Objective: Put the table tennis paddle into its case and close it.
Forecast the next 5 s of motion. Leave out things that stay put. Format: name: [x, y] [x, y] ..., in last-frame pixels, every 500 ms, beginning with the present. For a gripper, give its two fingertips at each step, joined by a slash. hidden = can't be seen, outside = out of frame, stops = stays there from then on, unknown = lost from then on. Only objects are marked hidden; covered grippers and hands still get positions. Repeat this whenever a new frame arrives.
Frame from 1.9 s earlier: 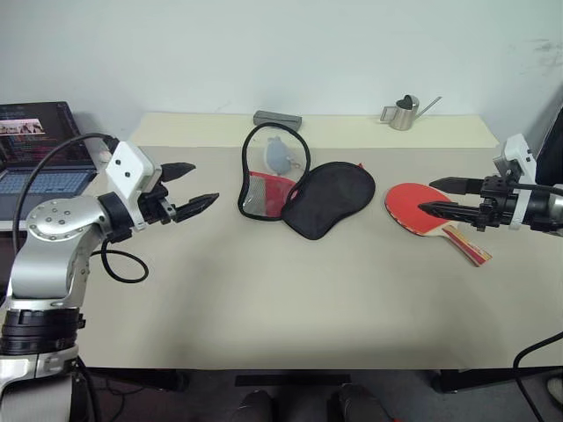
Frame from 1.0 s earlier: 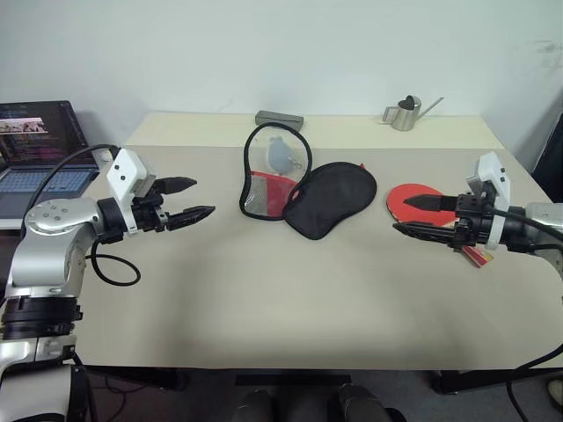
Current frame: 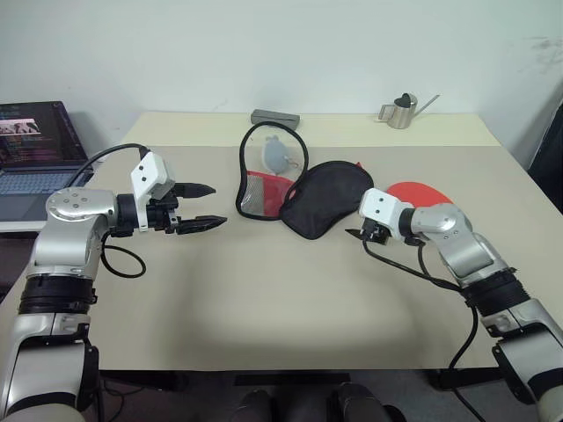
black and red paddle case: [302, 186] [302, 186] [302, 186] [302, 186] [295, 184] [296, 189] [301, 194] [308, 199] [315, 204] [319, 207] [319, 207]
blue plush whale zipper charm: [276, 156] [276, 156] [276, 156] [276, 156] [268, 155] [271, 155] [275, 157] [279, 160] [283, 163] stops
left gripper: [216, 191]/[228, 219] [217, 191]/[228, 219] [217, 191]/[229, 219] [217, 190]/[229, 218] [217, 189]/[230, 217] [222, 205]/[231, 234] [230, 218]/[236, 247] [243, 223]/[248, 253] [256, 228]/[260, 259] [264, 230]/[267, 263] [266, 230]/[268, 261]
right gripper: [362, 207]/[345, 230] [344, 201]/[338, 226] [327, 198]/[330, 225] [315, 215]/[319, 241] [305, 214]/[310, 236] [309, 233]/[312, 244] [320, 244]/[324, 251] [344, 245]/[347, 251] [367, 245]/[370, 252] [382, 241]/[386, 252] [388, 222]/[391, 250]

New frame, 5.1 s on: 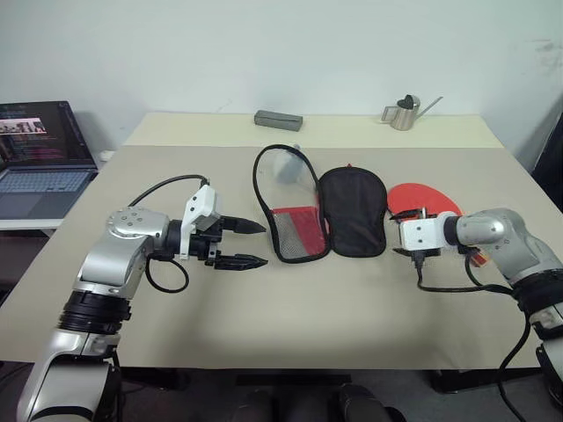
red table tennis paddle: [428, 215] [428, 215] [428, 215] [428, 215] [428, 215] [423, 216] [456, 193] [393, 179] [351, 189] [347, 194] [343, 196]
left gripper: [267, 229]/[268, 261] [281, 209]/[286, 242] [298, 198]/[302, 229] [307, 195]/[309, 229] [306, 196]/[306, 229] [300, 199]/[300, 231] [289, 195]/[292, 226] [269, 188]/[273, 219] [258, 182]/[263, 215] stops
right gripper: [389, 218]/[392, 250] [452, 205]/[435, 237] [487, 222]/[459, 243] [464, 223]/[438, 241] [454, 231]/[434, 242] [449, 234]/[434, 242] [478, 216]/[463, 221] [414, 205]/[400, 208] [366, 212]/[354, 216] [360, 214]/[347, 218] [356, 216]/[342, 220]

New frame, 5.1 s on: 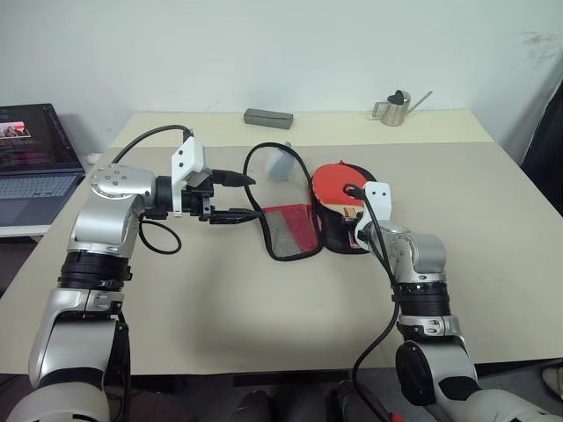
black and red paddle case: [319, 207] [319, 207] [319, 207] [320, 206] [322, 203] [337, 205] [349, 207] stops
left gripper: [257, 182]/[263, 214] [255, 180]/[262, 212] [234, 173]/[246, 200] [227, 172]/[242, 195] [258, 178]/[268, 203] [305, 185]/[314, 211] [341, 187]/[349, 215] [327, 179]/[335, 207] [295, 186]/[299, 216] [288, 179]/[295, 208] [287, 178]/[294, 207]
right gripper: [355, 217]/[341, 221] [354, 208]/[335, 208] [364, 192]/[340, 198] [373, 198]/[348, 211] [377, 209]/[354, 227] [401, 223]/[374, 238] [420, 232]/[390, 244] [411, 220]/[387, 229] [385, 206]/[376, 208] [369, 216]/[365, 221] [360, 215]/[357, 220]

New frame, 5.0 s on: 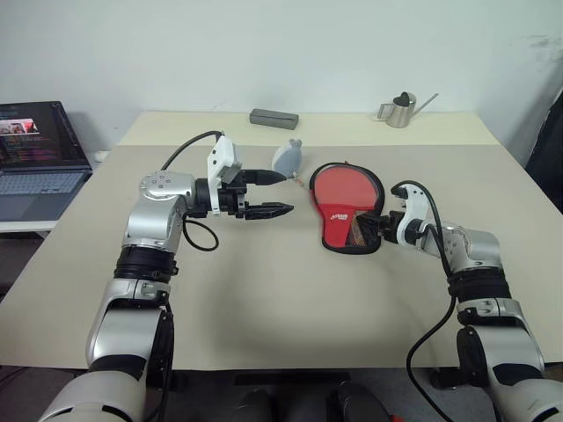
black and red paddle case: [349, 207] [348, 205] [345, 211] [338, 235] [337, 256] [334, 271] [332, 282] [335, 288] [336, 289] [338, 290] [340, 291]
red table tennis paddle: [347, 199] [347, 199] [345, 206] [338, 228] [336, 249] [333, 263] [331, 273] [333, 278] [334, 279] stops
blue plush whale zipper charm: [288, 160] [287, 160] [287, 164] [291, 180] [294, 194] [291, 205] [289, 213] [290, 216] [291, 216] [296, 216] [298, 216]
left gripper: [287, 178]/[294, 207] [275, 185]/[281, 214] [263, 204]/[267, 236] [255, 224]/[257, 257] [264, 235]/[264, 270] [266, 247]/[263, 282] [268, 254]/[263, 290] [268, 255]/[263, 292] [268, 254]/[262, 290] stops
right gripper: [360, 215]/[357, 220] [360, 215]/[357, 221] [356, 222]/[353, 228] [348, 248]/[346, 253] [347, 270]/[345, 276] [347, 286]/[344, 292] [345, 298]/[342, 304] [346, 303]/[343, 309] [349, 303]/[345, 309] [358, 299]/[347, 307] [387, 280]/[362, 292]

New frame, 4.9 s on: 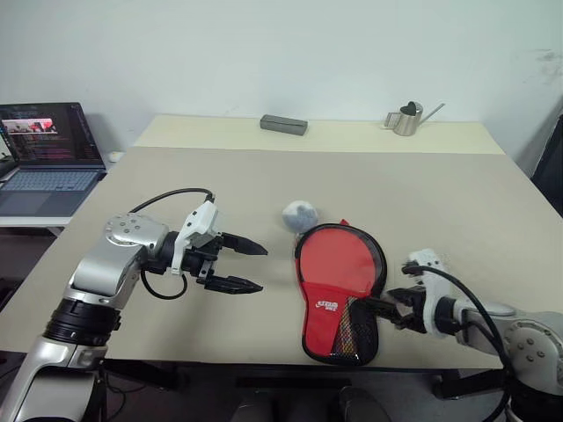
left gripper: [268, 253]/[263, 288] [267, 243]/[266, 276] [246, 200]/[256, 225] [237, 203]/[246, 227] [242, 199]/[252, 223] [255, 204]/[263, 229] [274, 204]/[278, 235] [287, 197]/[293, 227] [293, 204]/[298, 228] [294, 212]/[298, 224] [292, 214]/[297, 224]
right gripper: [386, 292]/[361, 302] [392, 232]/[365, 253] [346, 235]/[329, 268] [315, 227]/[298, 255] [320, 243]/[306, 271] [319, 243]/[306, 272] [318, 244]/[304, 273] [321, 243]/[307, 271] [332, 243]/[316, 270] [342, 244]/[327, 271] [334, 239]/[318, 265]

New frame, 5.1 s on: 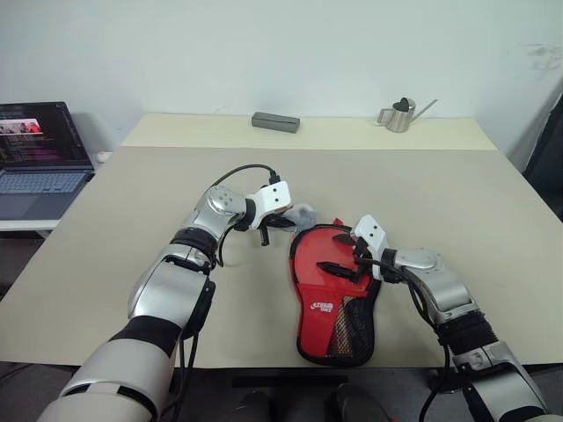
blue plush whale zipper charm: [299, 218] [302, 211] [305, 202] [313, 198] [327, 192] [342, 191] [355, 195] [350, 196] [343, 195] [348, 194] [355, 193]
left gripper: [292, 214]/[296, 224] [296, 207]/[299, 217] [302, 199]/[303, 208] [312, 193]/[313, 202] [329, 187]/[331, 196] [345, 186]/[347, 195] [359, 192]/[361, 200] [362, 189]/[367, 206] [349, 187]/[358, 212] [298, 207]/[306, 233] [286, 228]/[294, 255]
right gripper: [332, 237]/[316, 264] [330, 239]/[314, 265] [327, 241]/[311, 267] [323, 244]/[308, 273] [322, 246]/[307, 275] [321, 246]/[306, 275] [320, 247]/[305, 276] [319, 247]/[304, 276] [319, 247]/[304, 276] [334, 243]/[320, 272] [352, 235]/[338, 264]

